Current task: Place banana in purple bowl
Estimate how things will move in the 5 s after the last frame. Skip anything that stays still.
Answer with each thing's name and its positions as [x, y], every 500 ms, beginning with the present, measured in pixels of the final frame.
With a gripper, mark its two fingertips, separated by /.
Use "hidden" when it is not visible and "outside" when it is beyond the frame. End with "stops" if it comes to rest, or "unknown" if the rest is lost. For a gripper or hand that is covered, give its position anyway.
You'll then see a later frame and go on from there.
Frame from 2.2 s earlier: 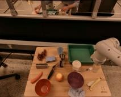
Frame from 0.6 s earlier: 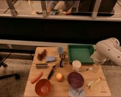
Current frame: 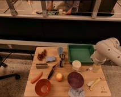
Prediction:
robot's right gripper: [94, 72]/[90, 58] [94, 72]/[90, 58] [94, 72]/[90, 58] [94, 72]/[90, 58] [94, 72]/[90, 58] [94, 72]/[90, 58] [94, 72]/[90, 58] [94, 72]/[90, 58] [97, 73]/[93, 60] [99, 76]/[95, 62] [99, 80]/[95, 66]

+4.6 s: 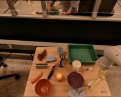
peeled banana: [94, 84] [94, 84] [94, 84] [94, 84] [94, 84] [94, 84] [94, 84] [92, 82] [92, 82] [91, 81] [91, 79]
robot's right gripper: [99, 77]/[95, 63] [99, 81]/[95, 67] [100, 85]/[95, 70] [99, 87]/[94, 72] [97, 88]/[91, 73] [96, 88]/[90, 74] [97, 88]/[91, 75] [95, 85]/[92, 78] [94, 82]/[93, 81] [94, 80]/[93, 80] [93, 79]/[93, 78]

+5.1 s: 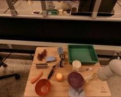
peeled banana: [91, 78] [90, 78] [87, 79] [83, 79] [80, 80] [77, 81] [75, 81] [74, 82] [73, 82] [73, 83] [73, 83]
robot's right gripper: [93, 79]/[92, 78] [92, 78]/[92, 77] [90, 79]/[89, 78] [85, 80]/[84, 79] [82, 80]/[82, 79] [79, 81]/[78, 80] [76, 82]/[76, 81] [75, 82]/[74, 81] [77, 87]/[72, 77] [79, 90]/[72, 74] [80, 90]/[72, 74]

